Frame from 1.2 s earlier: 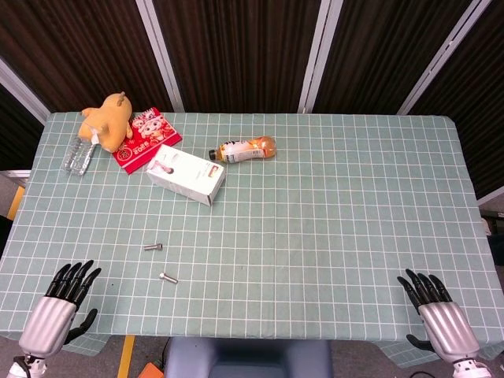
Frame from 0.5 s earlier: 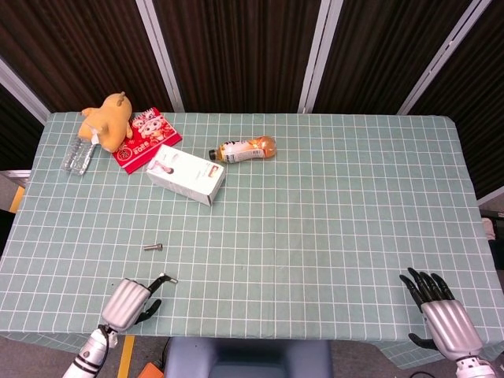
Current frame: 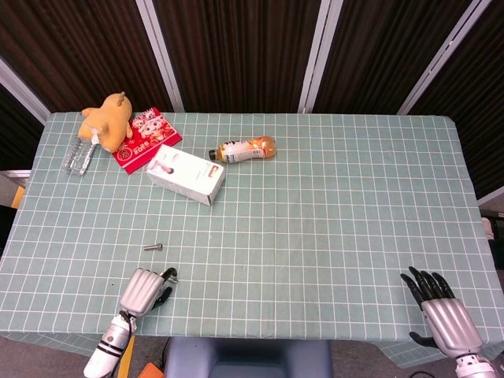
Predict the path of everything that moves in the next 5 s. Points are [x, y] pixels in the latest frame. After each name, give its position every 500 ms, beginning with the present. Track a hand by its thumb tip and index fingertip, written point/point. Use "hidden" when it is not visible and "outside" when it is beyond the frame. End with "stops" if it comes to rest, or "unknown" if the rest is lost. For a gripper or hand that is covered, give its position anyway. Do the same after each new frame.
left robot hand: [170, 288]/[176, 275] [174, 286]/[176, 278] [175, 283]/[176, 279] [174, 282]/[174, 277] [169, 278]/[168, 272] [169, 278]/[168, 272] [168, 278]/[170, 267] [151, 270]/[155, 254] [142, 261]/[145, 247] [146, 256]/[148, 245] [147, 253]/[149, 245]

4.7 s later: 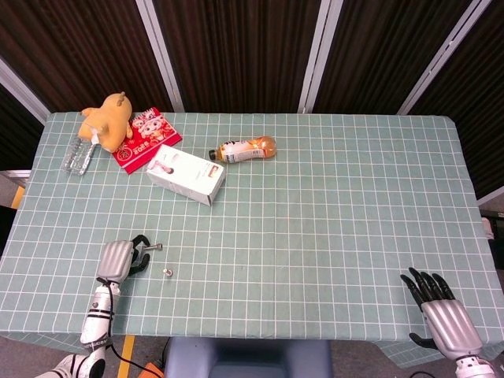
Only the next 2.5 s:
left robot hand: [147, 254]/[149, 245] [147, 252]/[148, 245] [148, 251]/[149, 246] [152, 250]/[152, 245] [155, 249]/[155, 243] [156, 250]/[158, 237]

